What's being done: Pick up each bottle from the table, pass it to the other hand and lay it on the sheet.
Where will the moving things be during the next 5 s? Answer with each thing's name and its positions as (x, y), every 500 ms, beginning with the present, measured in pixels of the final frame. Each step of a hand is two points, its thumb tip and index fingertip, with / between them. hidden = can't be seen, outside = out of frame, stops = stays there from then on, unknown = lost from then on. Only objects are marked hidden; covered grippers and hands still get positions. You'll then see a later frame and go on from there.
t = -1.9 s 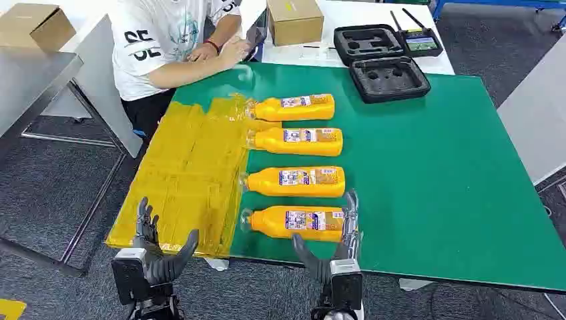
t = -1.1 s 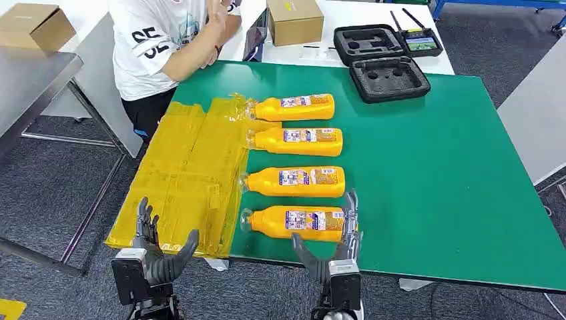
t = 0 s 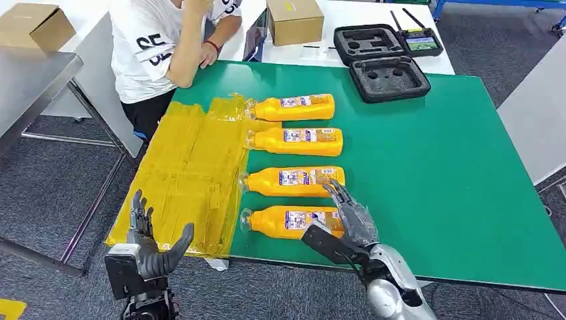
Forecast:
orange detergent bottle: (302, 223) (302, 223) (304, 223) (306, 222) (306, 220) (305, 219) (302, 217) (302, 217) (270, 198) (268, 177) (237, 186)
left robot hand: (190, 225)/(139, 191) (191, 222)/(140, 188) (191, 221)/(140, 188) (191, 220)/(140, 188) (190, 219)/(139, 187) (190, 219)/(138, 187) (188, 219)/(138, 187) (187, 219)/(137, 188) (190, 217)/(141, 187) (193, 218)/(152, 182) (215, 218)/(179, 182)
right robot hand: (314, 225)/(324, 183) (310, 240)/(321, 198) (313, 241)/(327, 197) (315, 236)/(330, 189) (313, 233)/(327, 186) (311, 235)/(324, 193) (311, 235)/(319, 200) (311, 235)/(318, 202) (296, 226)/(297, 184) (290, 211)/(299, 170) (260, 224)/(269, 182)

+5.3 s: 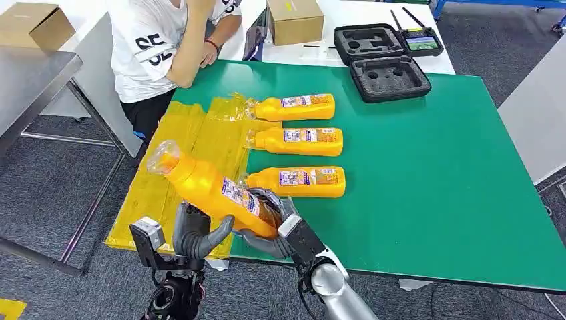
orange detergent bottle: (218, 193) (209, 199) (201, 207) (201, 210) (180, 200) (186, 172) (188, 166) (182, 176) (178, 181) stops
left robot hand: (230, 218)/(196, 183) (228, 218)/(204, 182) (224, 219)/(210, 181) (223, 221)/(205, 186) (210, 208)/(181, 183) (200, 185)/(186, 154) (195, 179)/(200, 146) (193, 187)/(203, 158) (191, 193)/(198, 166) (190, 195)/(196, 169) (192, 201)/(199, 165)
right robot hand: (241, 232)/(249, 190) (234, 238)/(241, 196) (228, 245)/(234, 202) (225, 252)/(231, 205) (236, 235)/(250, 178) (247, 227)/(255, 150) (227, 230)/(242, 141) (211, 234)/(231, 147) (211, 236)/(230, 152) stops
human hand on the left: outside outside (220, 4)/(229, 11) (218, 14)/(226, 27) (228, 35)/(235, 45) stops

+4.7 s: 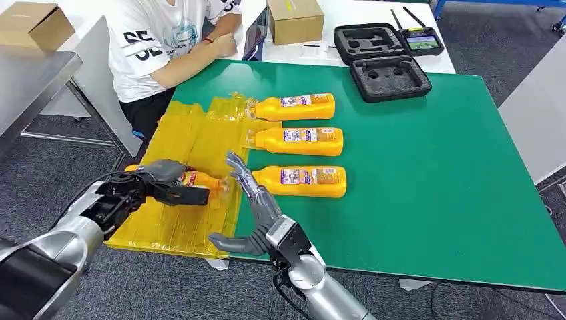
orange detergent bottle: (176, 183) (175, 186) (175, 187) (177, 187) (183, 147) (191, 120) (198, 99) stops
left robot hand: (190, 195)/(195, 169) (193, 204)/(201, 163) (198, 192)/(210, 164) (190, 179)/(206, 146) (119, 165)/(78, 123) (125, 167)/(75, 126) (133, 166)/(75, 129) (145, 158)/(86, 130) (148, 160)/(92, 132) (149, 162)/(94, 136) (151, 165)/(96, 141)
right robot hand: (210, 237)/(228, 155) (210, 236)/(228, 155) (210, 240)/(226, 160) (209, 242)/(225, 164) (261, 208)/(268, 146) (286, 200)/(300, 153) (307, 191)/(325, 155) (311, 180)/(322, 142) (316, 195)/(315, 148) (311, 204)/(308, 157) (311, 208)/(307, 165)
human hand on the left: (229, 36)/(236, 45) (229, 36)/(236, 45) (180, 109)/(187, 118) (151, 160)/(134, 175) (157, 128)/(153, 141) (169, 88)/(172, 95) (187, 48)/(196, 52) (225, 20)/(234, 28) (229, 29)/(237, 34) (240, 40)/(251, 40) (247, 46)/(259, 45)

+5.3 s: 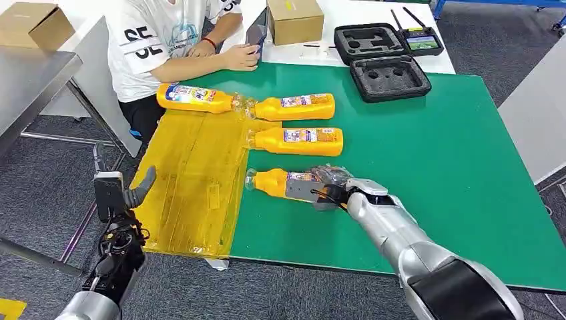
orange detergent bottle: (300, 186) (290, 163) (279, 139) (268, 135) (256, 157) (246, 176) (240, 182) (243, 181) (237, 178) (209, 159) (203, 162)
left robot hand: (152, 168)/(97, 144) (154, 173)/(103, 149) (156, 177)/(108, 154) (172, 184)/(132, 157) (211, 192)/(182, 159) (244, 198)/(227, 158) (256, 195)/(249, 149) (258, 193)/(252, 149) (254, 187)/(242, 154) (230, 167)/(209, 140) (220, 173)/(209, 144)
right robot hand: (314, 206)/(311, 170) (302, 191)/(307, 153) (291, 175)/(302, 137) (278, 175)/(294, 136) (263, 197)/(280, 159) (250, 216)/(267, 178) (247, 222)/(260, 183) (248, 221)/(262, 181) (247, 219)/(264, 170) (246, 208)/(270, 150) (226, 216)/(244, 147)
human hand on the left: (247, 46)/(259, 47) (247, 46)/(259, 47) (247, 47)/(259, 47) (246, 45)/(259, 44) (243, 41)/(259, 38) (242, 38)/(259, 34) (242, 37)/(260, 35) (242, 37)/(260, 37) (242, 38)/(259, 34) (242, 42)/(257, 35) (243, 43)/(257, 40)

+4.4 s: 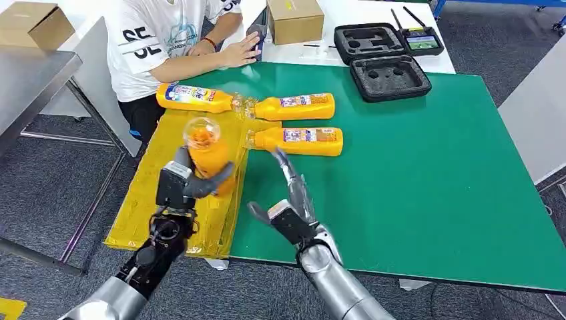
orange detergent bottle: (210, 158) (204, 161) (198, 164) (191, 167) (186, 180) (185, 182) (184, 183) (183, 183) (182, 184) (183, 175) (184, 154)
left robot hand: (232, 165)/(209, 140) (222, 171)/(209, 143) (213, 178)/(210, 146) (203, 184)/(210, 149) (198, 194)/(208, 164) (198, 198)/(212, 167) (202, 203)/(219, 167) (211, 191)/(224, 159) (215, 182)/(219, 152) (196, 166)/(185, 135) (148, 146)/(116, 111)
right robot hand: (250, 206)/(275, 150) (230, 214)/(249, 147) (210, 222)/(223, 144) (190, 230)/(196, 141) (174, 237)/(185, 148) (170, 239)/(180, 151) (165, 239)/(177, 152) (168, 236)/(185, 149) (185, 221)/(223, 130) (218, 204)/(275, 117) (274, 186)/(343, 118)
human hand on the left: (242, 42)/(257, 34) (243, 43)/(257, 39) (244, 44)/(257, 44) (245, 46)/(257, 50) (247, 47)/(260, 50) (247, 47)/(261, 52) (247, 47)/(261, 52) (244, 44)/(258, 50) (230, 31)/(244, 36) (203, 58)/(210, 66) (177, 133)/(170, 148)
human hand on the right: (189, 52)/(188, 60) (189, 52)/(188, 60) (189, 52)/(188, 60) (189, 52)/(188, 60) (189, 52)/(188, 60) (189, 52)/(188, 60) (189, 52)/(188, 60) (189, 53)/(189, 61) (190, 56)/(193, 64) (190, 57)/(194, 65) (200, 60)/(206, 67)

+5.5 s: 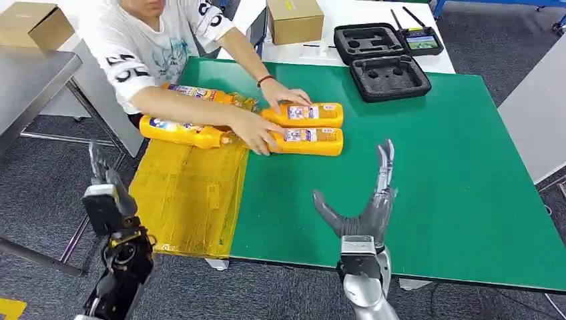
orange detergent bottle: (186, 132) (184, 134) (184, 133) (187, 129) (191, 121) (198, 116) stops
orange detergent bottle: (296, 141) (294, 203) (283, 231) stops
orange detergent bottle: (300, 115) (303, 160) (297, 180) stops
left robot hand: (119, 179)/(93, 142) (125, 197)/(115, 165) (130, 202)/(121, 169) (130, 202)/(122, 169) (130, 202)/(122, 169) (129, 197)/(120, 164) (130, 198)/(121, 163) (127, 199)/(119, 164) (129, 196)/(121, 161) (135, 189)/(126, 155) (136, 189)/(127, 155)
right robot hand: (316, 193)/(388, 141) (322, 205)/(392, 154) (319, 211)/(385, 161) (312, 214)/(368, 163) (303, 215)/(350, 162) (293, 248)/(283, 190) (300, 237)/(293, 180) (297, 240)/(288, 181) (290, 245)/(280, 184) (282, 244)/(272, 179) (281, 242)/(271, 178)
human hand on the left: (285, 132)/(277, 149) (273, 189)/(277, 208) (233, 180)/(243, 198) (200, 141)/(211, 159) (175, 109)/(186, 125) (177, 97)/(186, 115) (182, 66)/(189, 81) (209, 26)/(220, 34) (241, 33)/(249, 38) (243, 40)/(252, 43) (244, 42)/(255, 44)
human hand on the right: (279, 112)/(307, 105) (277, 152)/(305, 151) (258, 159)/(282, 165) (245, 145)/(264, 153) (237, 135)/(253, 143) (202, 58)/(210, 67) (194, 40)/(199, 48) (191, 46)/(192, 53) (197, 51)/(195, 59) stops

